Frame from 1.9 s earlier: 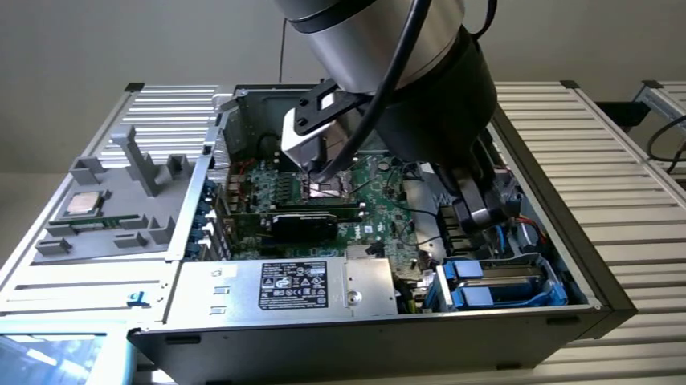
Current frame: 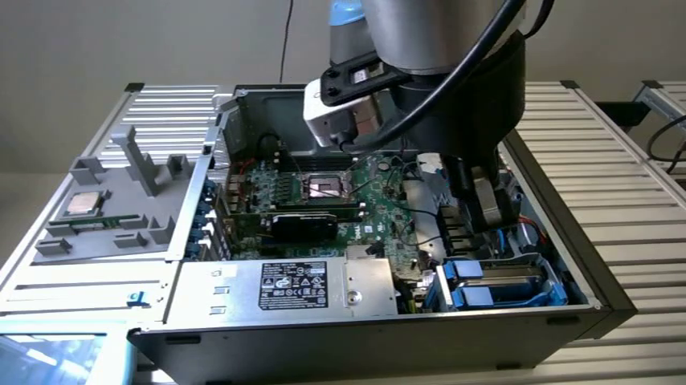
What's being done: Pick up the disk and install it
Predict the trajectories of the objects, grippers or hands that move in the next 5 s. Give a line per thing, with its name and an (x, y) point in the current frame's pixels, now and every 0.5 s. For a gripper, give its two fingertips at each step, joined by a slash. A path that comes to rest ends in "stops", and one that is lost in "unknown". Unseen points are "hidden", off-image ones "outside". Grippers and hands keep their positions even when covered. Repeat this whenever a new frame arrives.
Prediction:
black robot gripper: (466, 214)/(479, 229) (475, 214)/(488, 229) (486, 213)/(497, 227) (496, 212)/(507, 224) (500, 210)/(510, 220) (504, 208)/(513, 217) (507, 206)/(515, 213) (512, 204)/(519, 210) (524, 201)/(531, 207) (530, 200)/(537, 206) (533, 199)/(541, 205)

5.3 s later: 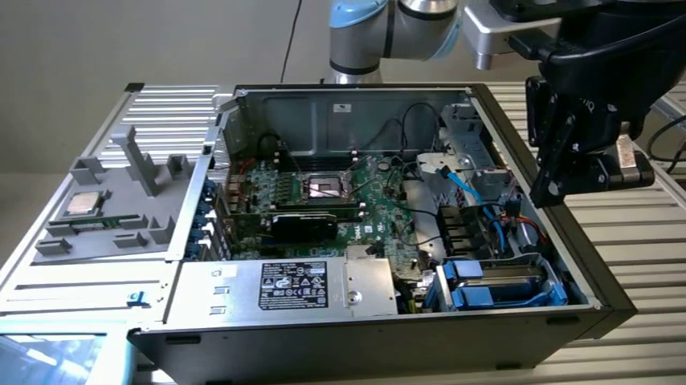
black robot gripper: (535, 199)/(542, 204) (540, 197)/(548, 204) (545, 195)/(552, 203) (547, 193)/(554, 201) (547, 190)/(554, 198) (545, 186)/(553, 196) (542, 182)/(552, 196) (539, 177)/(554, 201) (537, 174)/(555, 210) (534, 182)/(550, 216) (531, 188)/(546, 222)

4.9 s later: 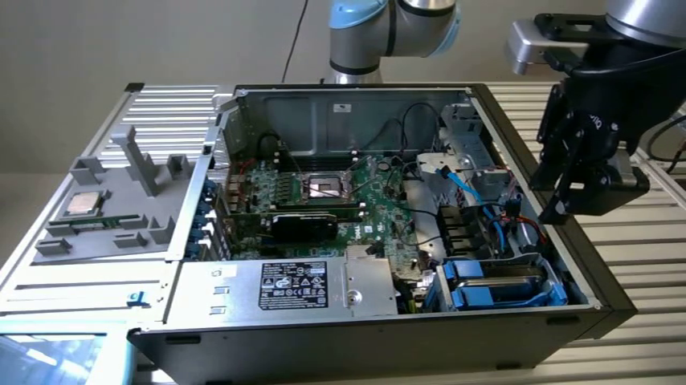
black robot gripper: (532, 187)/(547, 221) (529, 191)/(542, 225) (525, 195)/(537, 229) (519, 199)/(531, 232) (514, 203)/(525, 235) (508, 207)/(519, 237) (507, 209)/(517, 239) (508, 210)/(518, 239) (508, 211)/(518, 240) (506, 216)/(513, 235) (506, 217)/(513, 234)

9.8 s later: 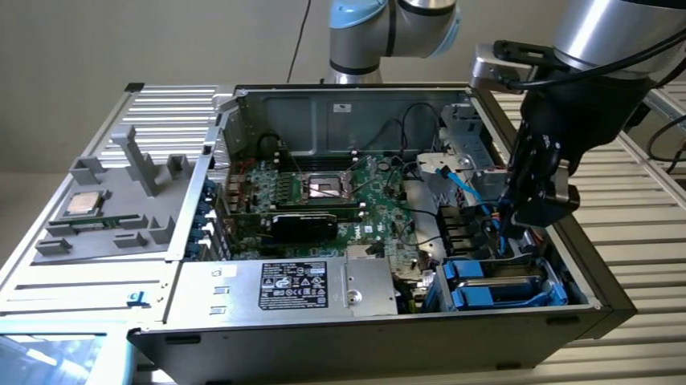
black robot gripper: (501, 217)/(508, 236) (502, 217)/(510, 237) (503, 217)/(511, 237) (503, 217)/(511, 237) (503, 217)/(511, 237) (503, 216)/(513, 240) (503, 213)/(515, 242) (506, 207)/(518, 236) (509, 202)/(521, 230) (512, 197)/(524, 224) (514, 192)/(526, 219)

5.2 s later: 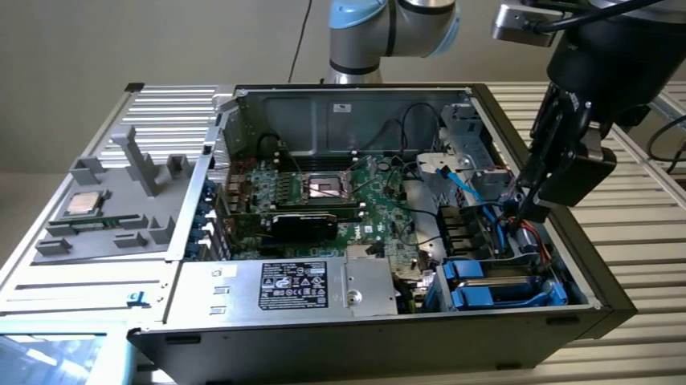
black robot gripper: (514, 192)/(526, 219) (514, 192)/(526, 219) (514, 192)/(526, 219) (514, 192)/(526, 219) (515, 193)/(526, 219) (516, 193)/(526, 219) (516, 193)/(526, 219) (517, 194)/(526, 219) (527, 193)/(535, 219) (532, 192)/(539, 220) (533, 192)/(539, 219)

